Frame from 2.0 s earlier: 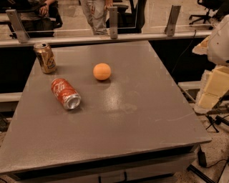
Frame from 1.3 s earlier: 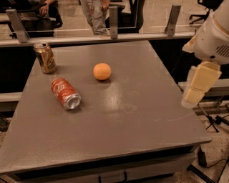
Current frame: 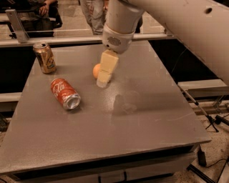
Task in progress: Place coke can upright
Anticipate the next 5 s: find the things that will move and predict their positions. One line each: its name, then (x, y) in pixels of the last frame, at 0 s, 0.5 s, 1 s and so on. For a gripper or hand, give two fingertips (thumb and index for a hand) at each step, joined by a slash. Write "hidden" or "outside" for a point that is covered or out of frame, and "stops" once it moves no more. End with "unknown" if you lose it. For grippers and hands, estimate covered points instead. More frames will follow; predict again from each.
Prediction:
red coke can: (66, 94) (66, 94) (66, 94) (66, 94) (66, 94) (66, 94) (66, 94) (66, 94) (65, 94) (65, 90) (64, 85)
robot gripper: (101, 86)/(112, 46) (84, 86)/(102, 49) (66, 89)/(96, 56) (53, 94)/(88, 59) (42, 96)/(83, 61) (40, 99)/(83, 66) (39, 102)/(84, 71) (43, 103)/(81, 77) (55, 102)/(73, 87) (53, 97)/(71, 81) (52, 93)/(69, 76)
human hand on the right: (104, 8)/(106, 10) outside outside outside outside outside (106, 7)/(109, 8) (102, 5)/(104, 8) (99, 3)/(102, 6) (102, 5)/(105, 7) (105, 6)/(108, 8)

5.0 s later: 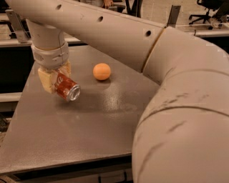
red coke can: (64, 85) (65, 82) (66, 80) (69, 77) (73, 75) (76, 75) (78, 78) (81, 82) (84, 85) (86, 88) (87, 90)
robot gripper: (52, 93)/(69, 76) (53, 90)/(68, 74) (53, 87)/(68, 72) (56, 84)/(69, 69) (61, 80)/(73, 63) (66, 79)/(76, 61) (68, 83)/(76, 64) (71, 88)/(79, 68) (75, 91)/(82, 71) (77, 94)/(84, 74) (79, 96)/(86, 76)
human hand on the left: outside outside outside outside outside (35, 4)/(40, 6) (39, 10)/(43, 14) (40, 15)/(42, 18) stops
human hand on the right: (105, 6)/(108, 8) outside outside outside outside (115, 4)/(118, 7) (124, 7)/(128, 9) (120, 5)/(124, 8) (112, 4)/(116, 6) (106, 6)/(109, 8) (105, 5)/(108, 7)

